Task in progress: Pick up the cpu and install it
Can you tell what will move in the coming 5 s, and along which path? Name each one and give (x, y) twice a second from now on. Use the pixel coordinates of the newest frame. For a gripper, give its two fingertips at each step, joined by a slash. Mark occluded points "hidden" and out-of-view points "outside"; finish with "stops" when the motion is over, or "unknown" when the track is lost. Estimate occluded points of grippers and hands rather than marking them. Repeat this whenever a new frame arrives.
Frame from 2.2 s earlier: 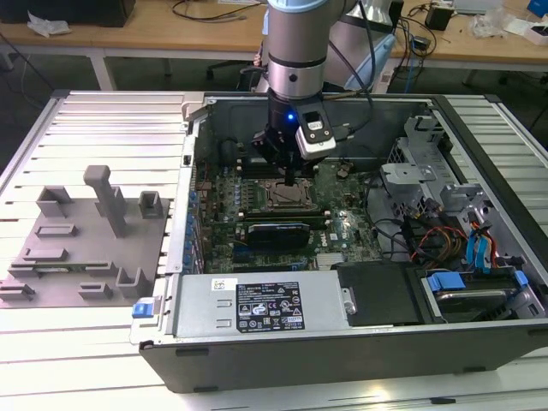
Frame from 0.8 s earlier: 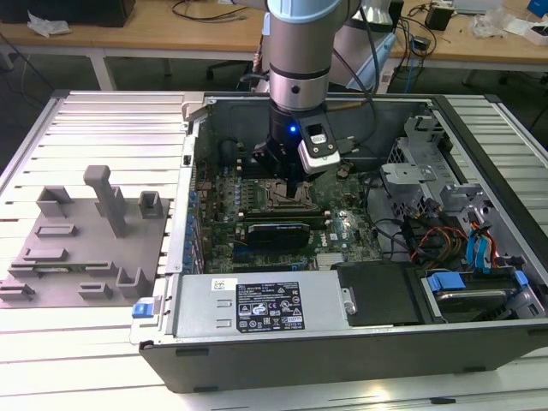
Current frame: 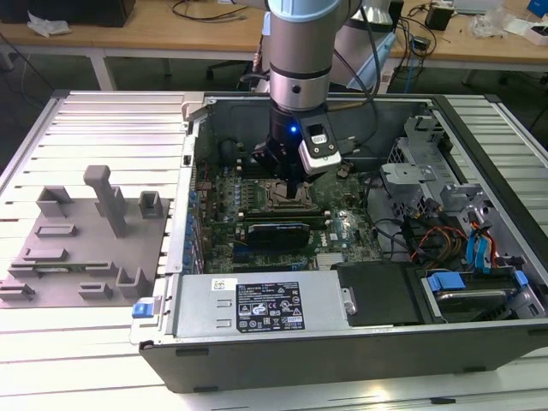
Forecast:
gripper: (292, 196)/(292, 196) (293, 197)/(292, 197) (293, 199)/(293, 199) (293, 200)/(293, 200) (293, 200)/(293, 200) (292, 201)/(291, 201) (291, 201)/(290, 201) (285, 202)/(285, 202) (285, 202)/(285, 202) (283, 203)/(283, 203) (279, 204)/(279, 204)

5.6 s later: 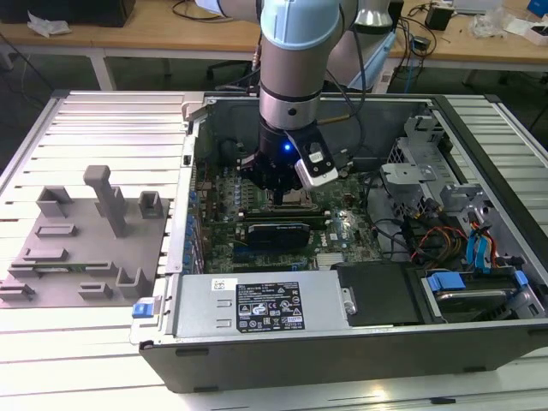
gripper: (278, 202)/(278, 202) (276, 201)/(276, 201) (276, 199)/(275, 199) (276, 198)/(275, 198) (277, 188)/(276, 188) (282, 187)/(282, 187) (290, 190)/(290, 190) (289, 196)/(289, 196) (286, 197)/(285, 197) (281, 199)/(280, 199) (277, 204)/(276, 204)

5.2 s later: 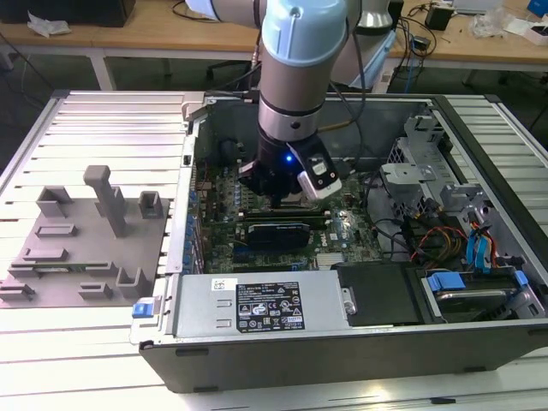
gripper: (275, 206)/(275, 206) (273, 209)/(272, 209) (270, 209)/(269, 209) (268, 209)/(268, 209) (267, 209)/(267, 209) (266, 209)/(265, 209) (266, 204)/(265, 204) (275, 203)/(275, 203) (285, 202)/(285, 202) (285, 197)/(285, 197) (286, 194)/(285, 194)

